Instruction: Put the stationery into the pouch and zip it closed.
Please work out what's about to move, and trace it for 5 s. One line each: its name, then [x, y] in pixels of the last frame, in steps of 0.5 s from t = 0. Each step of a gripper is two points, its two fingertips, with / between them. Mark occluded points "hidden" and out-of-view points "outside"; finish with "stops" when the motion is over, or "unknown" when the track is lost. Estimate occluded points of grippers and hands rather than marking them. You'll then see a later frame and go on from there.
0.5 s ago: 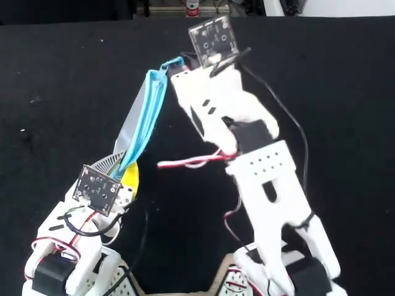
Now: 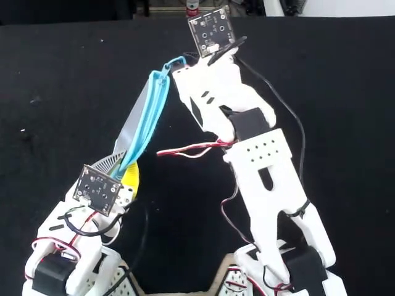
translucent blue-edged zipper pouch: [140, 124] [140, 124] [140, 124] [104, 111] [71, 96] [107, 112] [142, 142] [156, 160] stops
left gripper: [125, 152]/[134, 157] [124, 153]/[133, 158] [123, 153]/[133, 158] [91, 138]/[104, 140] [66, 113]/[80, 113] [122, 111]/[133, 112] [163, 123]/[178, 123] [158, 131]/[176, 130] [116, 146]/[132, 147] [81, 179]/[95, 179] [79, 194]/[89, 194]
right gripper: [185, 68]/[191, 65] [200, 81]/[212, 78] [216, 95]/[233, 92] [230, 123]/[248, 120] [237, 152]/[253, 150] [236, 161]/[251, 159] [236, 162]/[250, 161] [236, 162]/[249, 160] [232, 164]/[244, 162] [231, 174]/[242, 171] [245, 187]/[253, 186]

